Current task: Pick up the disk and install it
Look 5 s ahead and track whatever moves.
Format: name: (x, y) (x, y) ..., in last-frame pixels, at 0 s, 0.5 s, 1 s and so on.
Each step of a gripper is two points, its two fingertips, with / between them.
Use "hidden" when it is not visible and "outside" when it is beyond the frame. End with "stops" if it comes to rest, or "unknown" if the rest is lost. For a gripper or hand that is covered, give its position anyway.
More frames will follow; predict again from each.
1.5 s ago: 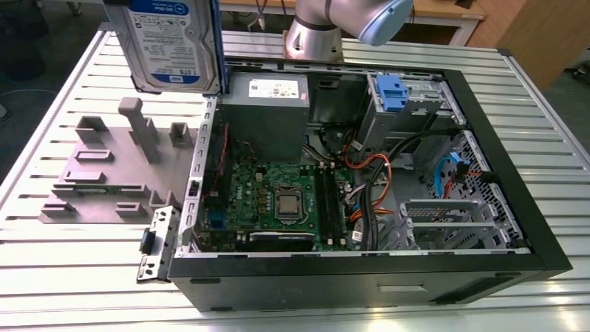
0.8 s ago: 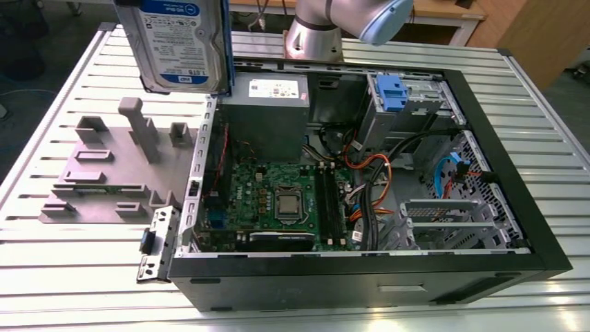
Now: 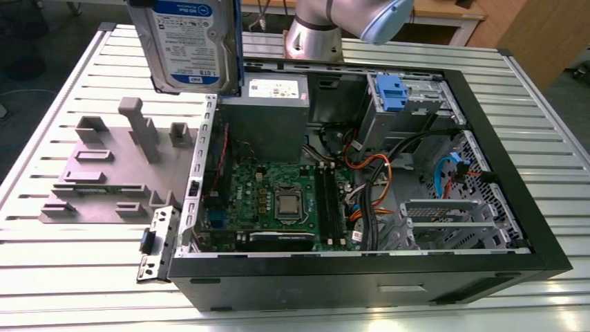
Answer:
hard disk in blue caddy: (190, 36) (198, 36) (205, 37) (213, 37) (221, 38) (223, 38) (224, 38) (226, 39) (231, 39) (237, 40) (243, 40)
gripper: outside/(148, 5) outside/(158, 6) outside/(167, 6) outside/(175, 7) outside/(183, 7) outside/(188, 8) outside/(188, 8) outside/(188, 8) outside/(192, 8) outside/(199, 8) outside/(207, 9)

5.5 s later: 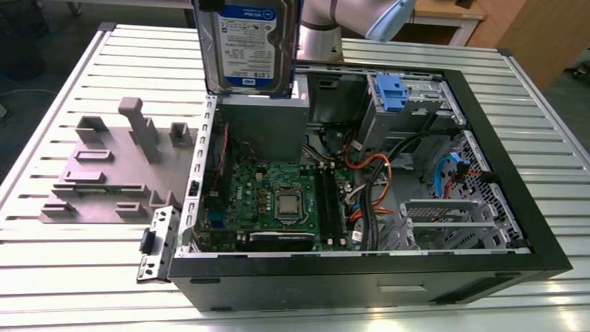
hard disk in blue caddy: (249, 41) (256, 42) (263, 43) (270, 45) (277, 46) (288, 47) (299, 49) (307, 50) (309, 53) (311, 54) (313, 55)
gripper: outside/(215, 9) outside/(222, 10) (226, 1)/(223, 14) (231, 3)/(228, 16) (247, 5)/(245, 18) (262, 7)/(261, 20) (272, 9)/(272, 22) (280, 11)/(280, 24) (281, 14)/(282, 28) (287, 15)/(287, 29) (289, 16)/(290, 30)

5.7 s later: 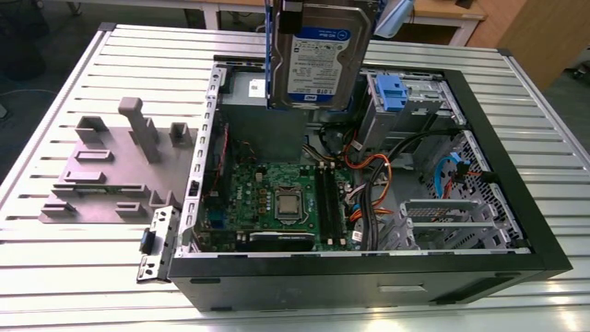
hard disk in blue caddy: (316, 56) (317, 58) (317, 58) (317, 59) (318, 59) (321, 59) (324, 59) (327, 60) stops
gripper: (290, 17)/(291, 31) (290, 19)/(291, 33) (290, 20)/(291, 34) (290, 20)/(291, 34) (291, 20)/(291, 35) (294, 21)/(294, 35) (297, 21)/(299, 35) (300, 21)/(302, 35) stops

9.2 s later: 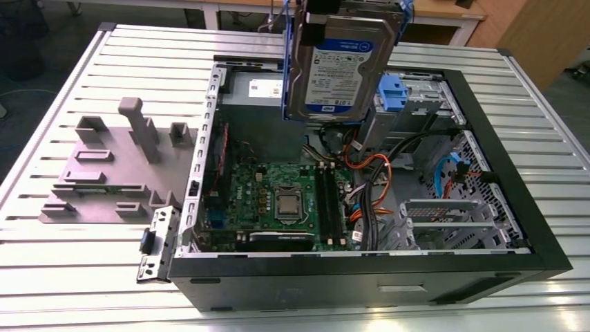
hard disk in blue caddy: (338, 67) (340, 67) (342, 67) (345, 67) (347, 68) (349, 68) (349, 68) (350, 68) (350, 70) (351, 73) (352, 77)
gripper: (310, 28)/(312, 43) (312, 28)/(314, 43) (315, 28)/(317, 43) (317, 28)/(319, 43) (319, 28)/(321, 43) (321, 29)/(323, 43) (321, 29)/(324, 43) (321, 29)/(324, 43) (322, 30)/(324, 44) (322, 34)/(325, 49) (323, 38)/(326, 53)

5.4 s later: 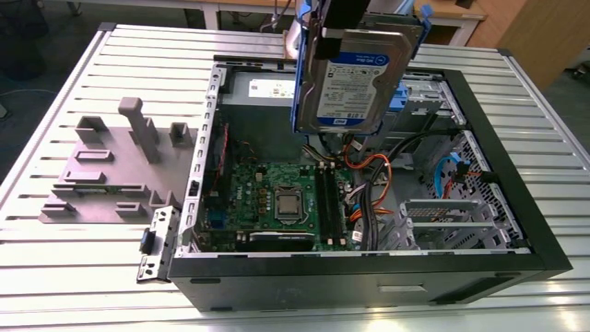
hard disk in blue caddy: (352, 79) (353, 82) (353, 84) (354, 87) (355, 89) (356, 91) (356, 93) (357, 94) stops
gripper: (323, 40)/(326, 56) (324, 43)/(327, 59) (324, 45)/(327, 62) (325, 48)/(327, 65) (325, 50)/(328, 67) (325, 52)/(328, 70) (326, 54)/(328, 71) (326, 55)/(329, 73) (326, 56)/(329, 74) stops

